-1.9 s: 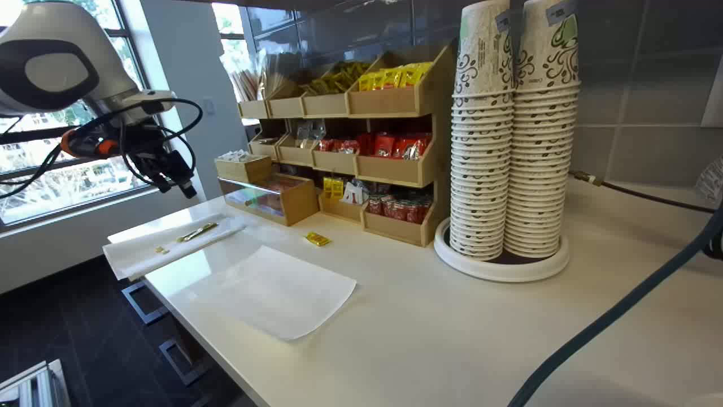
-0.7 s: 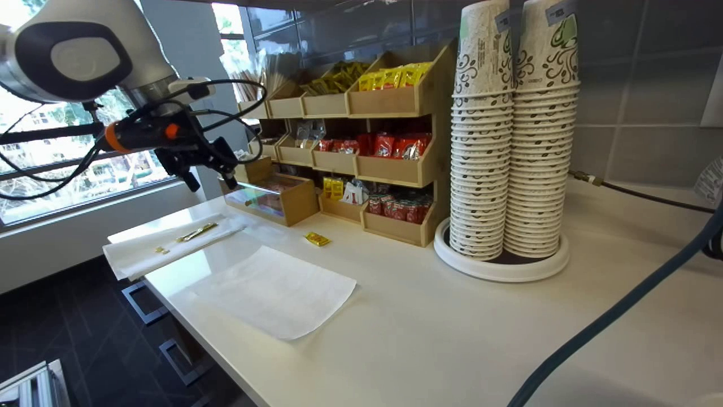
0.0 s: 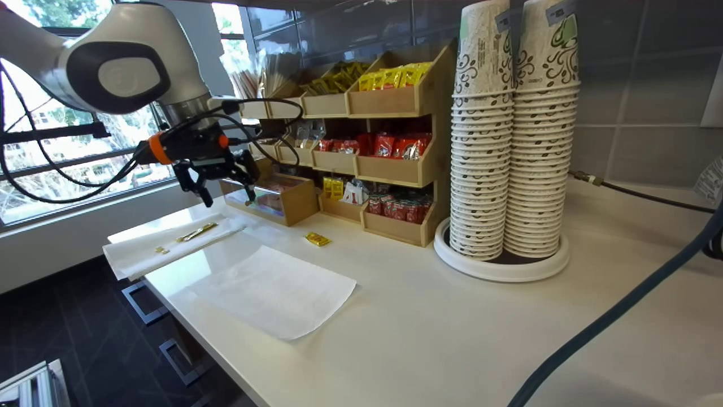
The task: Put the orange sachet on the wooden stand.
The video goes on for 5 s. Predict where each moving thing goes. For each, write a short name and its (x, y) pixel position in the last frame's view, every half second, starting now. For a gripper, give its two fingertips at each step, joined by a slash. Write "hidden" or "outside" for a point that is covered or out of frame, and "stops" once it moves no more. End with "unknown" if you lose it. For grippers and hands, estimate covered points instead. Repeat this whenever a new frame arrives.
yellow-orange sachet: (317, 239) (317, 239) (317, 239) (317, 239) (317, 239) (317, 239) (317, 239) (317, 239) (314, 240) (316, 230) (317, 206)
gripper: (252, 200)/(213, 205) (265, 196)/(226, 204) (282, 203)/(243, 212) (292, 210)/(254, 219) (306, 219)/(269, 230) (316, 223)/(281, 234) (314, 230)/(291, 236) (315, 232)/(293, 238) (307, 237)/(304, 237) (312, 230)/(312, 230) (316, 190)/(315, 190)

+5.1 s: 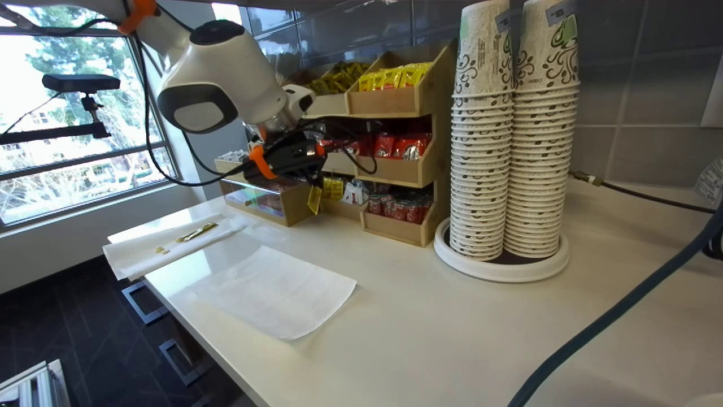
yellow-orange sachet: (315, 199) (308, 185) (299, 155) (302, 145) (325, 95) (345, 69) (350, 70) (352, 70) (356, 70) (369, 63) (382, 54)
gripper: (314, 186)/(314, 186) (311, 168)/(311, 168) (305, 135)/(305, 135) (305, 131)/(305, 131) (328, 66)/(328, 66) (352, 43)/(351, 44) (354, 45)/(354, 45) (354, 47)/(354, 47) (359, 45)/(359, 45) (376, 53)/(376, 53) (385, 31)/(385, 31)

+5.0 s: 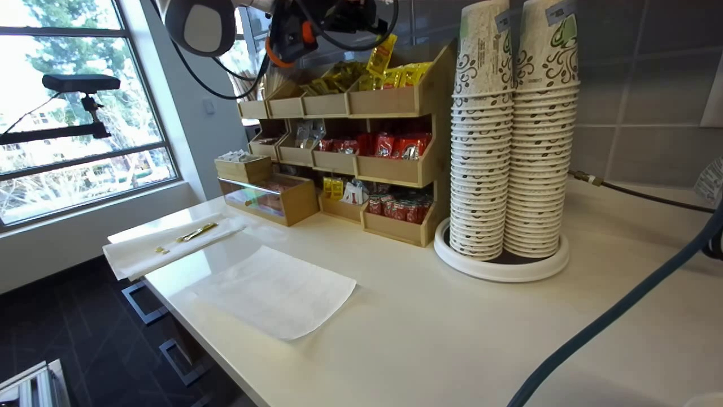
yellow-orange sachet: (382, 54) (388, 62) (393, 66) stops
gripper: (385, 31)/(385, 31) (390, 47)/(390, 47) (397, 45)/(397, 46) (397, 44)/(396, 44) (397, 53)/(396, 53) (401, 52)/(385, 58) (411, 54)/(380, 66) (410, 32)/(376, 48) (388, 25)/(351, 43) (362, 22)/(322, 42) (351, 30)/(307, 50)

